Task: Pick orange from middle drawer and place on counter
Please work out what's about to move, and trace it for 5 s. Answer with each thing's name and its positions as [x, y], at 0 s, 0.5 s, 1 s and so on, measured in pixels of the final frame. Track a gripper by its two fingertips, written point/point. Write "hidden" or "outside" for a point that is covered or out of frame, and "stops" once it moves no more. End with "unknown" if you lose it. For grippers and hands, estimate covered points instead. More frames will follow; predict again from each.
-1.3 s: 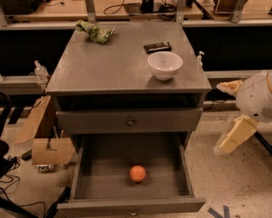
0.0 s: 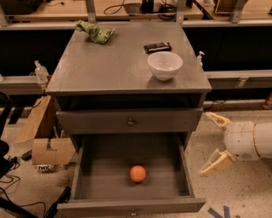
orange: [138, 174] [138, 174] [138, 174] [138, 174] [138, 174] [138, 174] [138, 174] [136, 175] [135, 175] [133, 170] [132, 160]
robot gripper: [201, 174]/[206, 113] [186, 179]/[194, 123] [172, 184]/[183, 133] [156, 189]/[169, 143] [147, 190]/[159, 148] [142, 190]/[152, 149] [136, 190]/[144, 151] [133, 188]/[140, 159] [131, 186]/[136, 167] [129, 182]/[135, 161] [127, 172]/[133, 150]

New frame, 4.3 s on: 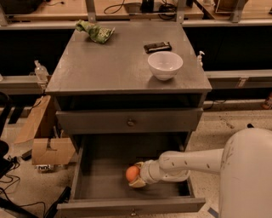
orange: [134, 174] [132, 164] [130, 145] [126, 123] [123, 100] [120, 98] [111, 83] [103, 71] [94, 59] [96, 62] [96, 62]
robot gripper: [130, 185]/[135, 165] [127, 176]/[133, 154] [125, 158]/[131, 135] [121, 137]/[129, 112] [118, 115]/[126, 89] [114, 113]/[123, 87] [105, 98]/[114, 74] [96, 84]/[105, 64] [87, 71]/[96, 54] [89, 73]/[98, 57] [89, 73]/[98, 57]

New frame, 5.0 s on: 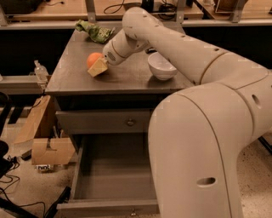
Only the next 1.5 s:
robot gripper: [89, 73]/[98, 57] [89, 73]/[98, 57] [86, 76]/[101, 52] [84, 80]/[103, 48]

